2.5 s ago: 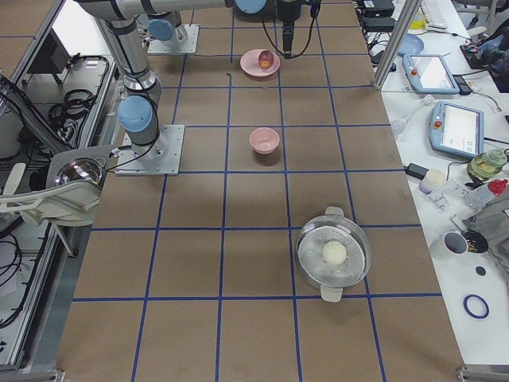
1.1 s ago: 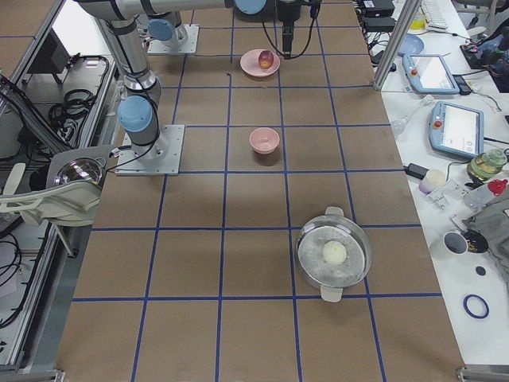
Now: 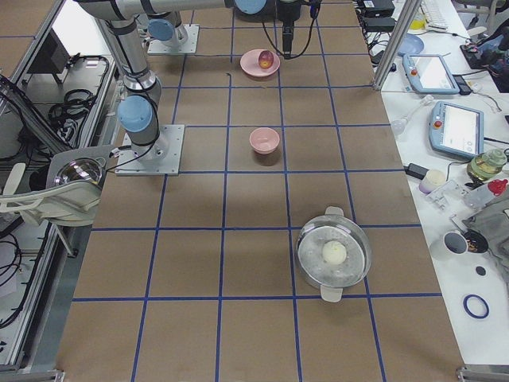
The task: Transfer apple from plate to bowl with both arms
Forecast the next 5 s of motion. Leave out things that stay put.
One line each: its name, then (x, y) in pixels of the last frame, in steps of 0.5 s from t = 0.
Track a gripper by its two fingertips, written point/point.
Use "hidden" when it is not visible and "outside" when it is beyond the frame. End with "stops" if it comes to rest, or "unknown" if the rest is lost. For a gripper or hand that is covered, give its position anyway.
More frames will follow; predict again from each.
red apple: (266, 60) (266, 60) (266, 60) (266, 60) (266, 60) (266, 60) (266, 60) (266, 60) (268, 56) (271, 52) (273, 49)
small pink bowl: (264, 140) (264, 140) (264, 140) (264, 140) (264, 140) (264, 140) (264, 140) (264, 140) (267, 130) (270, 119) (271, 108)
robot's left gripper: outside outside outside (278, 8)/(279, 17) (277, 36)/(278, 46) (274, 50)/(273, 60) (269, 54)/(269, 64) (266, 56)/(266, 66) (267, 57)/(266, 64) (269, 52)/(269, 60) (273, 48)/(274, 55)
robot's right gripper: (290, 43)/(288, 59) (290, 43)/(288, 59) (290, 43)/(288, 59) (290, 44)/(289, 60) (292, 63)/(294, 80) (284, 94)/(289, 114) (268, 123)/(272, 142) (259, 142)/(262, 159) (261, 152)/(262, 155) (271, 145)/(271, 146) (273, 119)/(273, 119)

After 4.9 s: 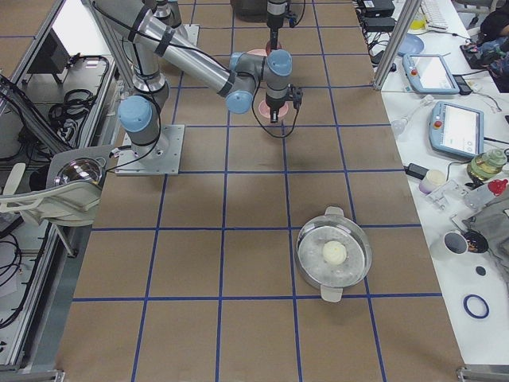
red apple: (273, 49) hidden hidden hidden hidden (266, 77) (262, 86) (260, 91) (259, 96) stops
small pink bowl: (273, 109) (264, 103) (258, 99) stops
robot's left gripper: (273, 48)/(273, 55) (271, 51)/(272, 58) (270, 55)/(271, 63) (271, 60)/(274, 66) (266, 71)/(269, 78) (265, 75)/(269, 82) (261, 83)/(264, 91) (259, 89)/(262, 96) (259, 87)/(263, 96) (269, 66)/(271, 76) (273, 26)/(272, 36)
robot's right gripper: (274, 123)/(273, 123) (263, 107)/(263, 107) (259, 104)/(258, 111) (275, 94)/(274, 110) (282, 100)/(281, 117) (288, 68)/(288, 85) (291, 43)/(291, 60) (292, 36)/(291, 52) stops

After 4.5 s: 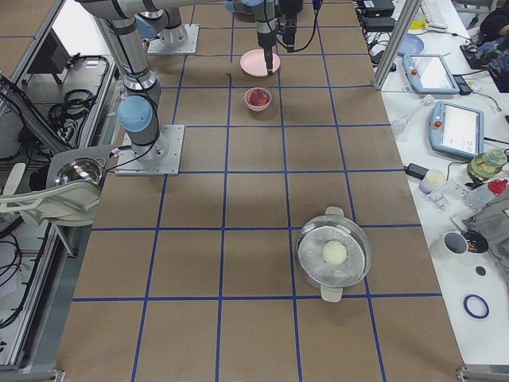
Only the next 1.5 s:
robot's left gripper: (270, 65)/(271, 75) (273, 25)/(272, 35) outside outside

